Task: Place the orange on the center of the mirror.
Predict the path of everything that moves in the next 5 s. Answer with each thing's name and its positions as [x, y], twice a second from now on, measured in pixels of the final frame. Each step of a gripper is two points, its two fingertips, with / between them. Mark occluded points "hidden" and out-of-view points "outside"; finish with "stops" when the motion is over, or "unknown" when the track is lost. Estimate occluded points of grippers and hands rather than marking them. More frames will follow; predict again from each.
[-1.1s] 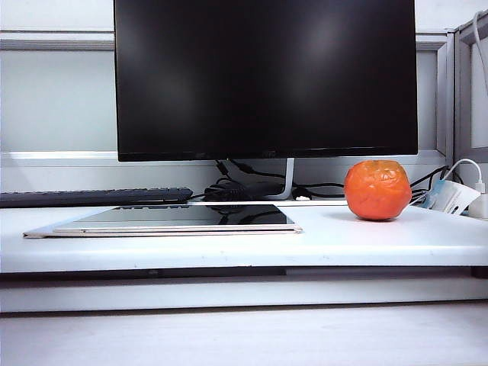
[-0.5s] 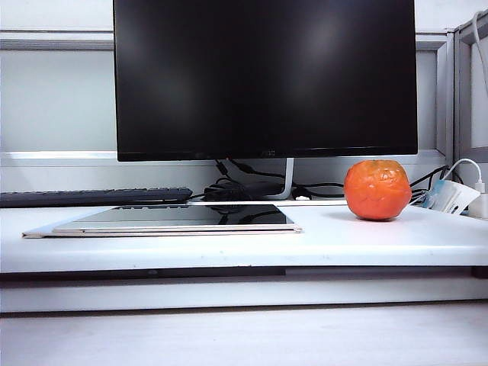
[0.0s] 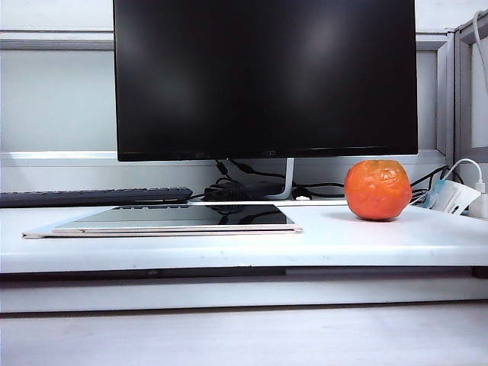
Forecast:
orange: [377, 190] [377, 190] [377, 190] [377, 190] [378, 190] [380, 190] [299, 148] [196, 161] [195, 182] [195, 175] [201, 184]
robot's left gripper: outside [31, 88]/[31, 88] [41, 158]/[42, 158] [35, 184]/[36, 184] stops
robot's right gripper: outside outside outside [427, 106]/[460, 119] [364, 155]/[413, 164] [356, 179]/[402, 188] [273, 111]/[304, 125] [176, 156]/[210, 163] [173, 178]/[208, 184] [168, 167]/[210, 178] [167, 171]/[217, 184]

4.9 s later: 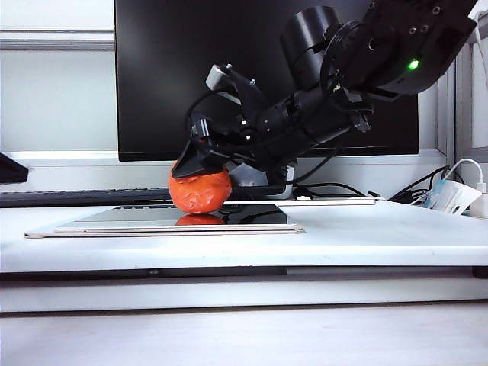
robot's left gripper: [36, 182]/[37, 181] [36, 182]/[37, 181] [36, 182]/[37, 182] [36, 182]/[37, 182] outside outside outside stops
robot's right gripper: [169, 175]/[217, 187] [171, 153]/[220, 166] [255, 20]/[257, 21] outside outside outside outside outside outside outside outside

